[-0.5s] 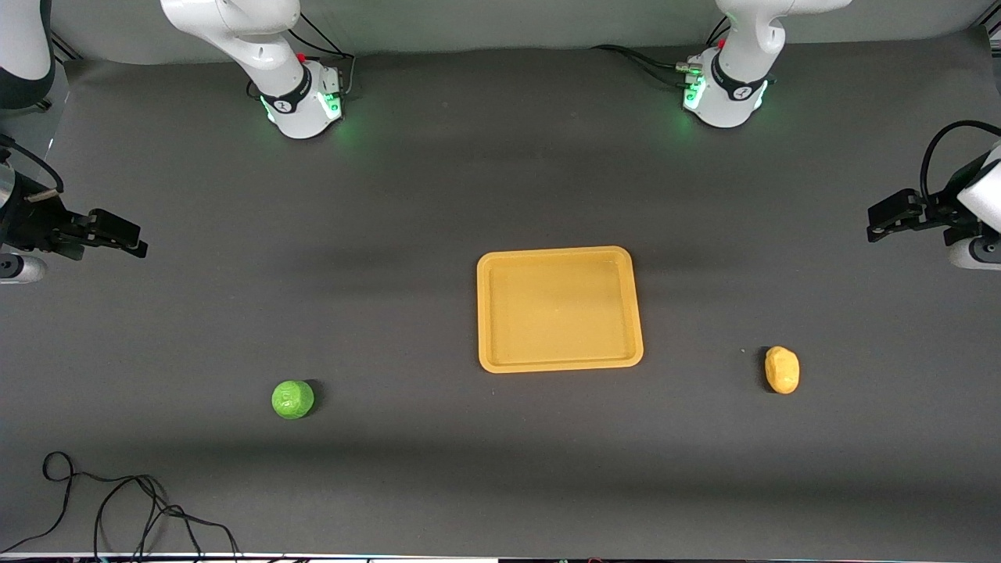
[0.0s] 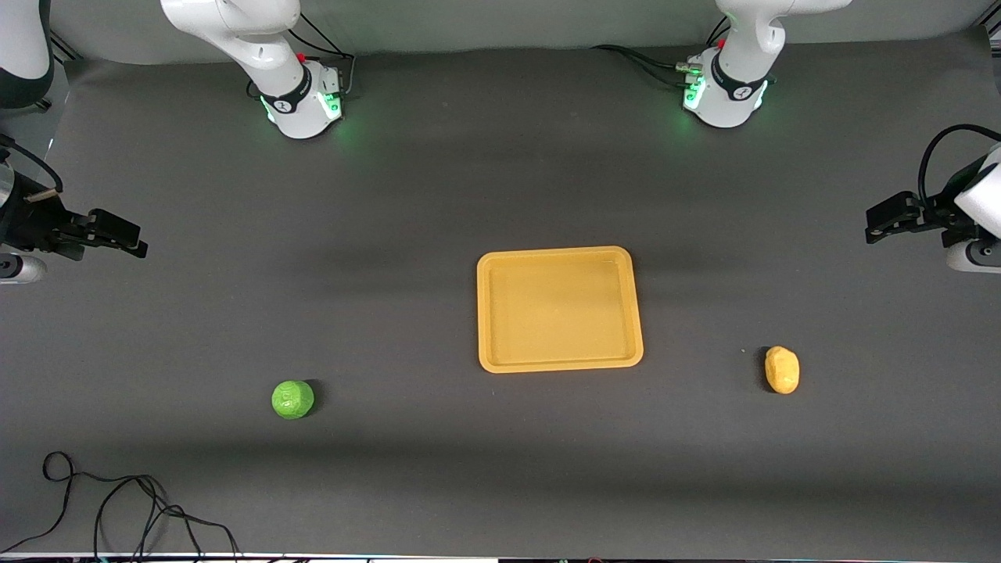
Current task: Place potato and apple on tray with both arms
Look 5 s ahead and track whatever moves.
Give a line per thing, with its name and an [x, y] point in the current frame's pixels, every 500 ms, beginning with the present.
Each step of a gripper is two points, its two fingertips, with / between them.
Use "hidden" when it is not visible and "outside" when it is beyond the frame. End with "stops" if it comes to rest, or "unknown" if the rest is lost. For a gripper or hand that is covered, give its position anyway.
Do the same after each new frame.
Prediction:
green apple: [292, 399] [292, 399] [292, 399] [292, 399] [292, 399] [292, 400] [291, 401] [276, 395] [212, 332] [213, 290] [371, 266]
yellow potato: [782, 369] [782, 369] [782, 369] [780, 369] [724, 346] [667, 324] [619, 306] stops
robot's left gripper: [872, 237]/[943, 240] [865, 269]/[933, 271] [820, 332]/[874, 334] [763, 355]/[806, 359] [769, 358]/[794, 362] [702, 338]/[728, 338] [596, 296]/[620, 299] [599, 293]/[624, 296] [597, 291]/[637, 295] [701, 312]/[752, 312] [814, 267]/[875, 271]
robot's right gripper: [85, 254]/[143, 252] [95, 257]/[153, 254] [140, 314]/[199, 305] [168, 359]/[224, 351] [225, 405]/[273, 399] [262, 410]/[304, 405] [280, 404]/[317, 399] [266, 408]/[296, 404] [195, 343]/[232, 337] [192, 297]/[230, 291] [350, 270]/[389, 269]

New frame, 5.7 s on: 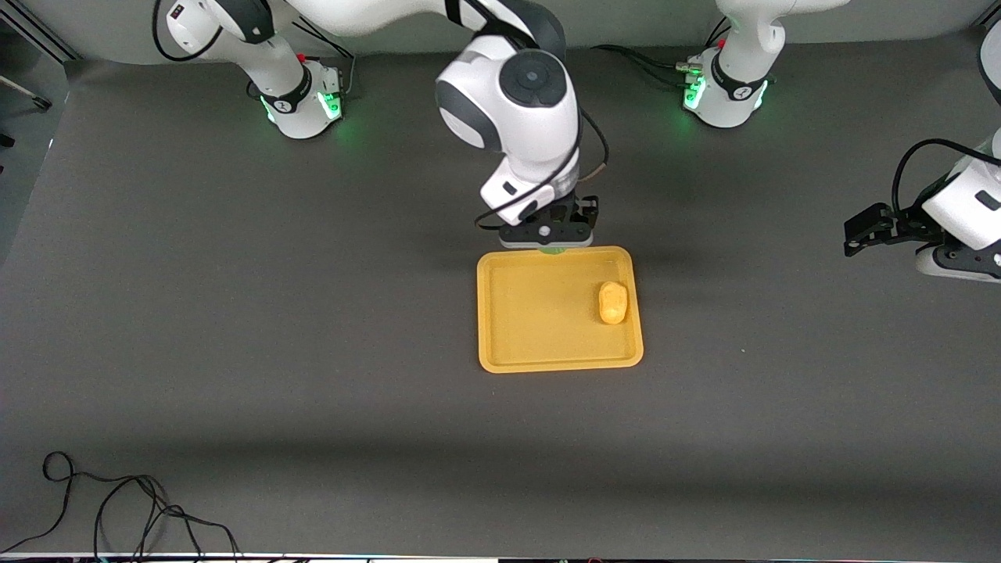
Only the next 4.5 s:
green apple: [552, 233] hidden hidden [551, 311] stops
robot's right gripper: [536, 238]/[571, 237] [542, 292]/[571, 293] [534, 310]/[566, 312] [520, 299]/[568, 303] [408, 264]/[468, 269] [226, 256]/[289, 255] [102, 256]/[163, 254] [70, 256]/[132, 256] [80, 256]/[139, 255] [82, 256]/[141, 254]

